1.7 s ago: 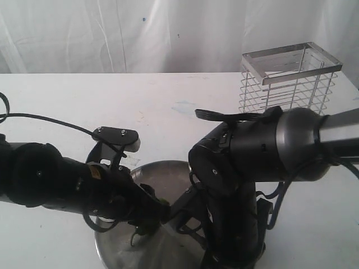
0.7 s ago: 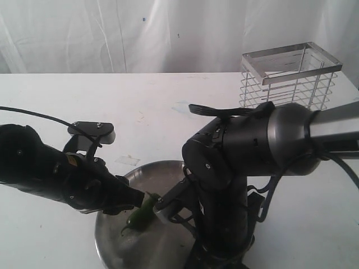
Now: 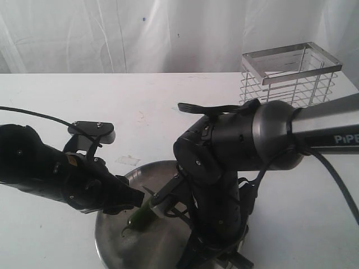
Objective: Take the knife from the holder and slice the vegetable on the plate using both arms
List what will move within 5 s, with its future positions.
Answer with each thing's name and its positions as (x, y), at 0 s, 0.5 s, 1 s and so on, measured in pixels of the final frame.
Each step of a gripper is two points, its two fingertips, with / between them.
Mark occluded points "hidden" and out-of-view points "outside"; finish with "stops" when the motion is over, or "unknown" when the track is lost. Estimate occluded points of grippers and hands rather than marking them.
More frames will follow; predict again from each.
black-handled knife: (197, 226) (197, 226) (197, 226) (197, 226) (197, 226) (197, 226) (197, 226) (200, 226) (199, 226) (200, 226) (205, 230)
robot's left gripper: (109, 195)/(135, 196) (111, 183)/(136, 183) (128, 176)/(130, 175) (133, 173)/(135, 174) (136, 153)/(137, 153) (150, 163)/(151, 163) (156, 187)/(157, 186) (156, 197)/(157, 197) (151, 177)/(152, 177) (147, 189)/(148, 189) (150, 193)/(151, 193)
robot's right gripper: (224, 267)/(230, 258) (225, 267)/(231, 257) (225, 267)/(231, 257) (225, 267)/(231, 257) (224, 266)/(230, 257) (224, 266)/(230, 257) (224, 266)/(230, 257) (226, 268)/(232, 258) (226, 267)/(232, 258) (227, 268)/(233, 258) outside/(240, 262)

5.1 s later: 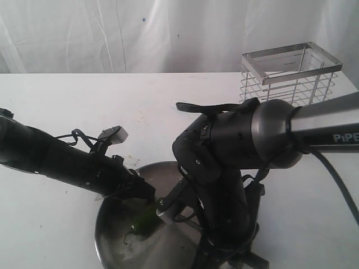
black-handled knife: (206, 231) (202, 230) (202, 230) (202, 232) (202, 231) (204, 230) (201, 229) (198, 228) (196, 226) (211, 232) (222, 239)
green cucumber: (148, 219) (145, 220) (144, 222) (144, 226) (147, 227) (153, 228) (156, 228) (157, 228) (158, 229) stops
round steel plate: (170, 228) (169, 228) (169, 230) (168, 231) (171, 230) (178, 230) (181, 230) stops
robot's left gripper: (150, 193)/(151, 193) (150, 191)/(151, 191) (146, 200)/(147, 199) (132, 203)/(135, 203) (132, 227)/(143, 232) (141, 228)/(152, 235) stops
robot's right gripper: outside/(244, 260) (235, 267)/(240, 257) (235, 266)/(240, 255) (235, 266)/(240, 256) (235, 266)/(240, 256) (236, 265)/(240, 254) (236, 268)/(241, 258) (227, 263)/(232, 253) (228, 260)/(232, 250) outside/(251, 260) outside/(267, 264)

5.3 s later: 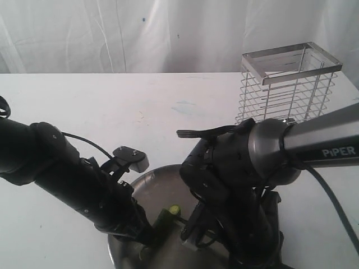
black-handled knife: (225, 244) (226, 241) (227, 242) (215, 232) (213, 234) (217, 231) (222, 248) (223, 246) (219, 246) (216, 250) (217, 251)
green cucumber: (159, 230) (152, 227) (150, 226) (162, 238) (168, 243) stops
robot's left gripper: (138, 228)/(150, 234) (131, 227)/(144, 231) (118, 221)/(131, 223) (128, 232)/(141, 237) (128, 235)/(141, 241) (128, 227)/(140, 233) (128, 224)/(140, 230) (128, 224)/(140, 230) (127, 224)/(140, 230) (127, 224)/(140, 230) (129, 212)/(141, 218)
robot's right gripper: outside outside/(273, 266) outside/(273, 266) (252, 262)/(255, 251) (250, 268)/(253, 258) outside outside outside outside outside outside

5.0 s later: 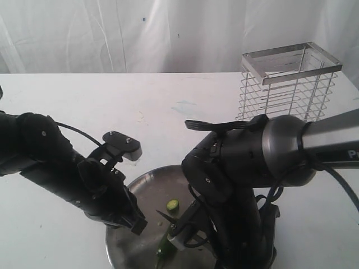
black-handled knife: (217, 251) (217, 251) (217, 251) (217, 251) (219, 251) (221, 252) (222, 252) (223, 253) (218, 247) (209, 240) (204, 239)
green cucumber: (169, 243) (169, 243) (169, 243) (169, 243) (172, 245) (175, 248) (177, 249) (177, 249) (177, 249) (177, 247) (176, 244)
robot's left gripper: (129, 212)/(141, 218) (136, 190)/(149, 195) (143, 192)/(156, 195) (153, 200)/(166, 204) (151, 208)/(164, 213) (152, 201)/(165, 206) (153, 217)/(166, 223) (142, 197)/(154, 203) (150, 224)/(171, 238) (151, 236)/(171, 251) (147, 237)/(167, 253)
robot's right gripper: outside outside outside outside outside outside outside outside outside outside outside/(241, 266)

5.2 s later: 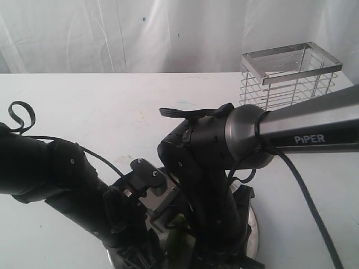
black-handled knife: (202, 238) (202, 238) (202, 238) (202, 238) (204, 239) (204, 239) (206, 243) (216, 251) (222, 256) (222, 259) (219, 259)
green cucumber: (176, 243) (176, 243) (176, 243) (176, 243) (177, 244) (177, 245) (176, 247) (179, 252) (182, 256) (181, 257) (177, 256)
robot's left gripper: (143, 237)/(163, 254) (118, 209)/(141, 219) (122, 193)/(146, 199) (129, 196)/(152, 200) (140, 201)/(162, 205) (137, 205)/(158, 209) (117, 172)/(138, 173) (118, 174)/(139, 175) (118, 174)/(139, 176) (124, 181)/(144, 181) (133, 191)/(152, 190)
robot's right gripper: outside/(241, 266) outside/(241, 266) outside/(240, 266) outside/(240, 266) outside/(241, 267) outside/(241, 268) outside/(240, 267) outside outside outside outside

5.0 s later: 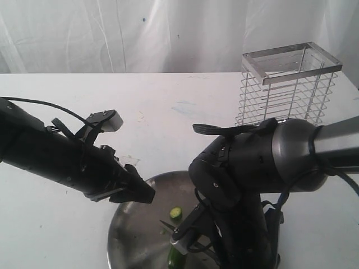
robot's left gripper: (133, 191)/(152, 190) (140, 210)/(160, 212) (151, 209)/(170, 211) (151, 217)/(171, 218) (151, 216)/(170, 217) (150, 215)/(169, 217) (150, 215)/(169, 217) (149, 216)/(169, 218) (150, 217)/(169, 219) (147, 210)/(166, 214) (144, 189)/(164, 195)

